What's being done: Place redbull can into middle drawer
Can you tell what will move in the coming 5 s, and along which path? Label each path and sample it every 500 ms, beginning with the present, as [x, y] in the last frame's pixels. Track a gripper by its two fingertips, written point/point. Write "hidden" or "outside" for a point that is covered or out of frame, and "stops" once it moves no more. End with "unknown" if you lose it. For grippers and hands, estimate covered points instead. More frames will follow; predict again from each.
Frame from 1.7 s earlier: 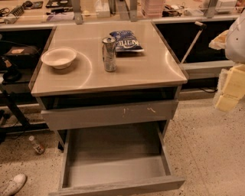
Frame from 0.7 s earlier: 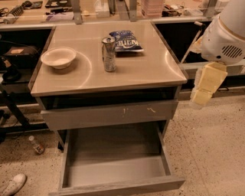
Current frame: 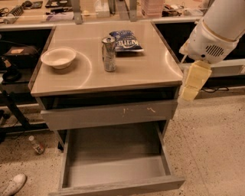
robot gripper with yellow fingers: [183, 104]/[181, 93] [177, 98]/[177, 88] [166, 86]/[167, 77] [147, 73]/[149, 64] [139, 68]/[141, 59] [131, 69]/[132, 58] [121, 70]/[122, 57] [109, 72]/[112, 57] [102, 71]/[105, 55] [97, 69]/[101, 53] [91, 67]/[96, 51]

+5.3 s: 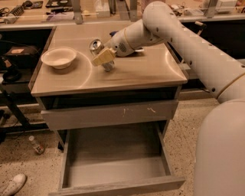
slim silver Red Bull can: [102, 55] [101, 56] [102, 54] [106, 52] [114, 52] [119, 65] [120, 69] [122, 79] [127, 96] [125, 103] [124, 120]
robot gripper with yellow fingers: [93, 63]/[98, 52] [93, 61]/[98, 53] [94, 58]/[99, 50] [97, 55]/[102, 47] [105, 54]/[111, 46] [110, 67]/[116, 58] [111, 71]/[117, 62] [113, 81]/[120, 72] [116, 98]/[125, 87] [115, 104]/[124, 94] [113, 120]/[124, 110]

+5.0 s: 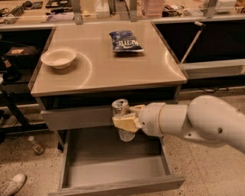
slim silver Red Bull can: [124, 120] [126, 125] [126, 127] [123, 134] [122, 139] [121, 140] [121, 144] [120, 146] [118, 149] stops
robot gripper with yellow fingers: [113, 120]/[124, 110] [116, 124]/[127, 116] [116, 126]/[128, 118] [114, 132]/[126, 126] [114, 136]/[126, 132] [114, 137]/[126, 133] [113, 140]/[126, 137] [113, 142]/[126, 140] [111, 145]/[123, 143] stops

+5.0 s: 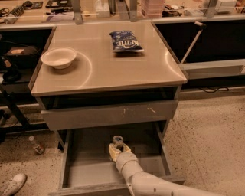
slim silver Red Bull can: [117, 149] [119, 148] [121, 147] [122, 145] [124, 143] [125, 142] [125, 140] [124, 141] [123, 142] [123, 145] [122, 148]
robot gripper with yellow fingers: [111, 145]/[123, 144] [113, 143]/[125, 142] [114, 142]/[127, 141] [116, 140]/[128, 139] [117, 139]/[129, 137] [118, 137]/[130, 136] [119, 136]/[131, 134] [117, 137]/[129, 134] [116, 137]/[129, 136] [116, 141]/[128, 139] [116, 144]/[128, 142]

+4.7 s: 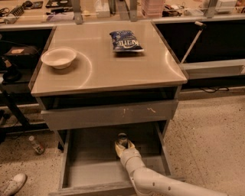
slim silver Red Bull can: [122, 146] [122, 148] [122, 151] [123, 154] [123, 155] [123, 155] [122, 157] [121, 159] [120, 160] [117, 161] [115, 163]
robot gripper with yellow fingers: [116, 142]/[128, 140] [116, 145]/[128, 143] [116, 148]/[128, 146] [116, 151]/[128, 149] [116, 151]/[128, 149] [116, 151]/[128, 149] [115, 154]/[126, 150] [114, 157]/[125, 151] [112, 159]/[123, 153] [109, 161]/[119, 154] [107, 163]/[117, 156]

